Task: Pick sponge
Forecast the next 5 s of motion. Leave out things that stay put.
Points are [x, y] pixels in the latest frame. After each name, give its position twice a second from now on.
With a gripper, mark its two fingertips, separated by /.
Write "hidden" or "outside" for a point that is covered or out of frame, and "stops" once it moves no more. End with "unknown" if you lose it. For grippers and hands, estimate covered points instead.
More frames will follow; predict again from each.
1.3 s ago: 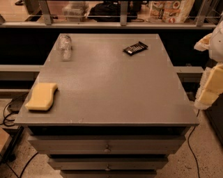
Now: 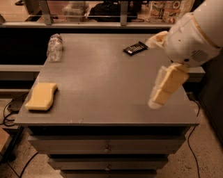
yellow sponge: [42, 97] [42, 97] [42, 97] [42, 97] [42, 97] [42, 97] [42, 97] [42, 97] [42, 98] [44, 92] [46, 85]
clear plastic water bottle: [55, 48] [59, 48] [62, 48] [59, 48] [56, 48] [59, 48] [60, 48] [57, 48] stops
robot gripper: [154, 105]/[147, 44] [115, 104]/[111, 44] [85, 106]/[82, 51] [68, 110]/[68, 58] [56, 111]/[60, 63] [47, 111]/[55, 65] [39, 113]/[49, 71] [32, 116]/[44, 77] [29, 115]/[39, 85] [32, 105]/[40, 78] [34, 96]/[40, 71]

